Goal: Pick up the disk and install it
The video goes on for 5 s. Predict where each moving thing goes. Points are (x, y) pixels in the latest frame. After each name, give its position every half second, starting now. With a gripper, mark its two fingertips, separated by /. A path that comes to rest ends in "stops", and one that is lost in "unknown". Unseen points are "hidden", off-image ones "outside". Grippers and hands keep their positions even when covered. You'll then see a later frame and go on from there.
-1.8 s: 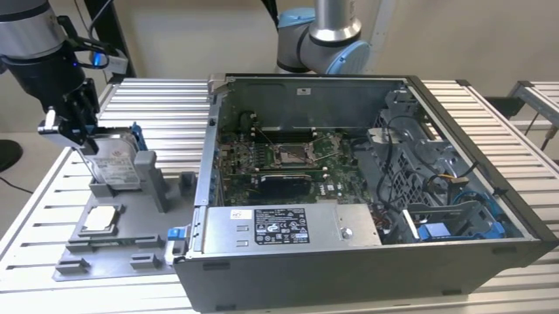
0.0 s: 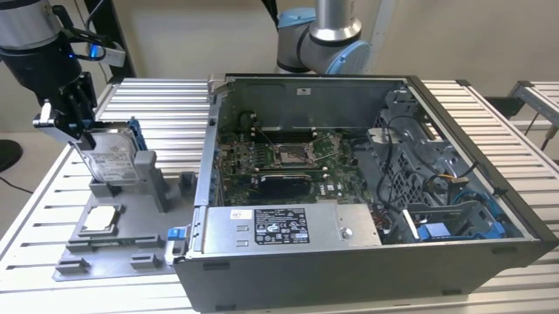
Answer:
hard disk in blue caddy: (115, 155) (115, 154) (114, 153) (114, 151) (113, 150) (113, 149) (112, 148) (111, 146) (110, 144) stops
black robot gripper: (87, 150)/(93, 142) (87, 149)/(92, 141) (86, 147)/(91, 140) (85, 146)/(90, 138) (84, 145)/(90, 137) (84, 143)/(89, 136) (83, 142)/(88, 135) (82, 140)/(87, 133) (80, 138)/(86, 131) (79, 136)/(85, 129) (78, 134)/(84, 127)

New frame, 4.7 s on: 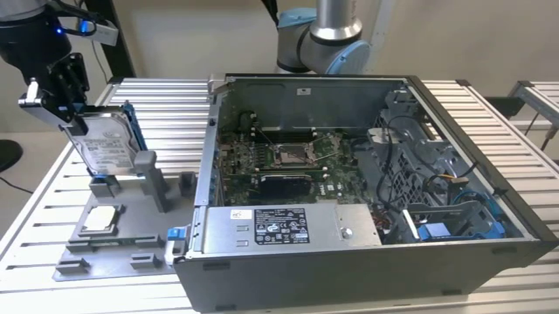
hard disk in blue caddy: (109, 142) (108, 140) (107, 138) (106, 135) (105, 133) (104, 131) (102, 127) (99, 121) (94, 113) (88, 101) (82, 90)
black robot gripper: (79, 135)/(85, 128) (78, 133)/(84, 126) (76, 130)/(83, 123) (75, 127)/(81, 120) (73, 125)/(79, 118) (72, 123)/(78, 116) (69, 118)/(76, 111) (65, 111)/(72, 104) (59, 100)/(66, 94) (52, 88)/(60, 82) (45, 75)/(53, 70)

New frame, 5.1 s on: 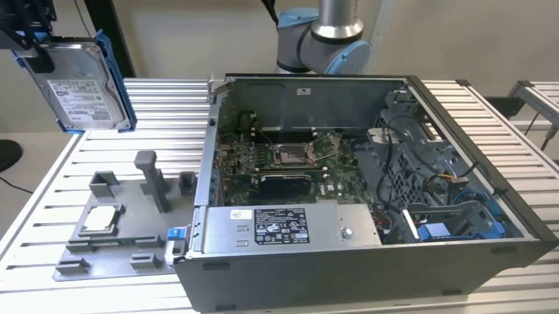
hard disk in blue caddy: (81, 87) (74, 73) (70, 64) (66, 54) (71, 54) (82, 54) (103, 54) (117, 54) (131, 54) (149, 54) (167, 54)
black robot gripper: (44, 72)/(52, 67) (34, 56)/(43, 51) (29, 46)/(38, 42) (23, 35)/(32, 31) (28, 35)/(37, 31) (41, 35)/(49, 31) (66, 35)/(74, 31) (83, 35)/(90, 32) (98, 36)/(105, 32) (118, 36)/(124, 32) (139, 36)/(145, 33)

